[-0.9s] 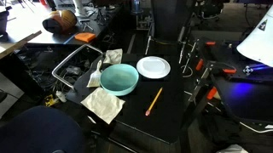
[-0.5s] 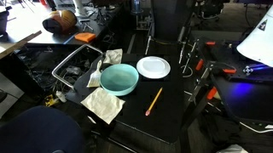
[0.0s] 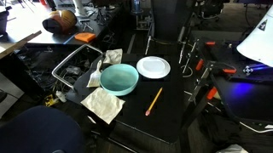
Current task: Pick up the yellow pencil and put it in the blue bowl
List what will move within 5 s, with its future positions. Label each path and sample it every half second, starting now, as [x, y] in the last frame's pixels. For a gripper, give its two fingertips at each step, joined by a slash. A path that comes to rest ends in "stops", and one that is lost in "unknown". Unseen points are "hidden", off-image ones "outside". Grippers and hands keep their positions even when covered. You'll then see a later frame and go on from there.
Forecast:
gripper: outside [159, 11]/[173, 20] [160, 19]/[176, 30] [160, 24]/[176, 35] [156, 48]/[174, 60] [152, 72]/[170, 85] [152, 81]/[169, 94] [150, 87]/[166, 100] [149, 91]/[164, 105] [150, 93]/[165, 107] [150, 95]/[165, 109]

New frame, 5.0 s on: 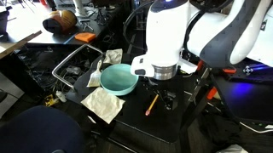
yellow pencil: [154, 102] [154, 102] [154, 102] [155, 102] [143, 92] [129, 69] [123, 60] [122, 65] [125, 69] [127, 74] [127, 75]
gripper: [150, 95]/[165, 109] [150, 97]/[163, 110] [151, 102]/[155, 107] [151, 105]/[152, 106] [138, 94]/[139, 96] [124, 69]/[125, 70] [117, 60]/[118, 61] [117, 66]/[117, 68] [121, 71]/[121, 72] [116, 67]/[121, 76] [115, 61]/[122, 76]

